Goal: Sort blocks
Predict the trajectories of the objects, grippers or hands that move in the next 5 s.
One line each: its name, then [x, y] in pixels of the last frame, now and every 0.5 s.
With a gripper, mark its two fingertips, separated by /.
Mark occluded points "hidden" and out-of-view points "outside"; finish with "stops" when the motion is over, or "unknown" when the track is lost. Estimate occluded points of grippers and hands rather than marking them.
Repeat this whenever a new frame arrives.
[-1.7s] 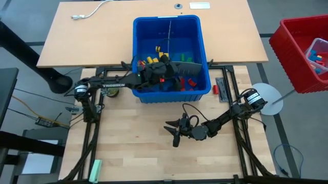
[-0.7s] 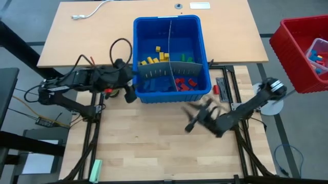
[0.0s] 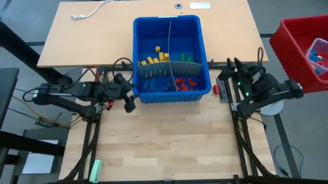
red cylindrical block: [216, 89] [216, 89] [216, 89] [216, 89] [216, 89] [216, 89] hidden hidden hidden hidden [217, 71]
robot's right gripper: [228, 59]/[234, 58] [233, 59]/[238, 59] [215, 68]/[218, 65] [221, 67]/[224, 66] [220, 79]/[222, 78] [217, 90]/[222, 89] [214, 92]/[220, 90] [215, 92]/[220, 91] [213, 92]/[217, 91] [216, 90]/[219, 89] [218, 78]/[221, 78]

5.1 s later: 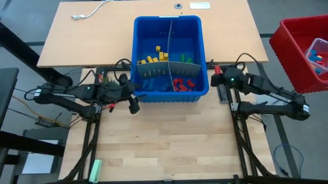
red cylindrical block: [217, 71] [191, 70] [184, 72] [183, 79] stops
robot's left gripper: [143, 86]/[147, 95] [141, 81]/[145, 90] [137, 82]/[141, 91] [137, 83]/[140, 92] [138, 83]/[141, 92] [141, 80]/[144, 90] [140, 82]/[144, 92] [143, 84]/[147, 93] [143, 86]/[146, 95] stops
robot's right gripper: [215, 74]/[219, 74] [189, 73]/[192, 72] [183, 75]/[186, 73] [181, 75]/[187, 70] [185, 74]/[190, 68] [183, 78]/[187, 72] [183, 76]/[186, 70] [183, 74]/[187, 66] [184, 64]/[187, 56] [180, 67]/[182, 61] [181, 64]/[181, 64]

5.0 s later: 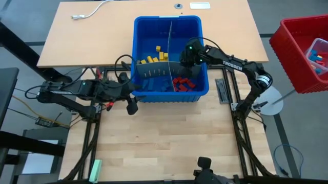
short gray slotted divider: [169, 69] [170, 68] [170, 68] [170, 67] [170, 67] [170, 67] [171, 61] [173, 50] [177, 40] [193, 37] [208, 33]
robot's left gripper: [143, 87]/[146, 96] [143, 87]/[146, 96] [142, 84]/[146, 93] [144, 83]/[148, 92] [160, 74]/[164, 83] [174, 76]/[177, 82] [174, 77]/[177, 83] [174, 77]/[176, 84] [173, 75]/[176, 82] [160, 66]/[163, 73] [142, 64]/[146, 71]
robot's right gripper: [181, 64]/[181, 64] [182, 61]/[182, 61] [182, 61]/[182, 61] [182, 60]/[182, 60] [182, 60]/[182, 60] [182, 60]/[182, 60] [182, 59]/[182, 59] [185, 50]/[185, 50] [195, 42]/[195, 41] [214, 28]/[214, 28] [222, 28]/[222, 28]

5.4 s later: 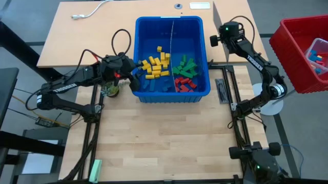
short gray slotted divider: [221, 31] [219, 36] [219, 39] [220, 42] [221, 46] stops
long gray slotted divider: [172, 56] [172, 56] [172, 56] [172, 56] [172, 56] [172, 56] [172, 56] [172, 56] [173, 55] [175, 54] [179, 52]
robot's right gripper: [224, 34]/[224, 34] [222, 38]/[222, 38] [220, 40]/[220, 40] [218, 32]/[224, 30] [189, 43]/[193, 39] [168, 55]/[171, 52] [167, 56]/[172, 54] [168, 60]/[172, 58] [172, 58]/[172, 58] [175, 51]/[175, 51] [178, 46]/[178, 46]

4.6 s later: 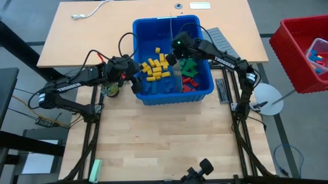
long gray slotted divider: [175, 54] [179, 51] [190, 39] [207, 30] [215, 31] [215, 36] [216, 40] [215, 42] stops
robot's left gripper: [143, 68]/[147, 76] [143, 69]/[147, 76] [143, 69]/[147, 76] [143, 69]/[147, 76] [144, 69]/[147, 76] [144, 69]/[147, 76] [144, 69]/[147, 76] [144, 69]/[147, 76] [137, 66]/[141, 74] [138, 71]/[140, 78] [138, 73]/[140, 81]
robot's right gripper: [175, 51]/[175, 51] [179, 44]/[179, 44] [186, 33]/[186, 33] [210, 16]/[210, 16] [216, 16]/[216, 16] [213, 28]/[213, 28] [216, 33]/[216, 33] [211, 28]/[217, 26] [194, 41]/[198, 36] [184, 84]/[184, 78] [181, 103]/[179, 98]

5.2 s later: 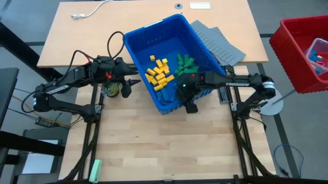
red cylindrical block: [192, 77] [194, 80] [195, 88] [194, 94] [195, 99] [194, 98] [193, 97] [193, 95] [194, 96] stops
blue plastic bin: [173, 63] [176, 66] [176, 75] [175, 86] [176, 94] [176, 94] [174, 96] [174, 95] [175, 96] stops
robot's left gripper: [138, 74]/[140, 81] [138, 73]/[140, 81] [137, 74]/[140, 81] [138, 80]/[139, 88] [136, 90]/[137, 97] [134, 105]/[134, 112] [136, 114]/[136, 121] [138, 107]/[139, 114] [141, 99]/[141, 107] [140, 98]/[141, 106] [140, 95]/[140, 104]
robot's right gripper: [180, 106]/[178, 100] [181, 108]/[179, 105] [185, 120]/[183, 117] [192, 128]/[190, 126] [197, 133]/[195, 131] [199, 133]/[197, 125] [210, 124]/[210, 115] [212, 125]/[211, 117] [214, 127]/[213, 119] [213, 128]/[211, 118] [214, 131]/[212, 121]

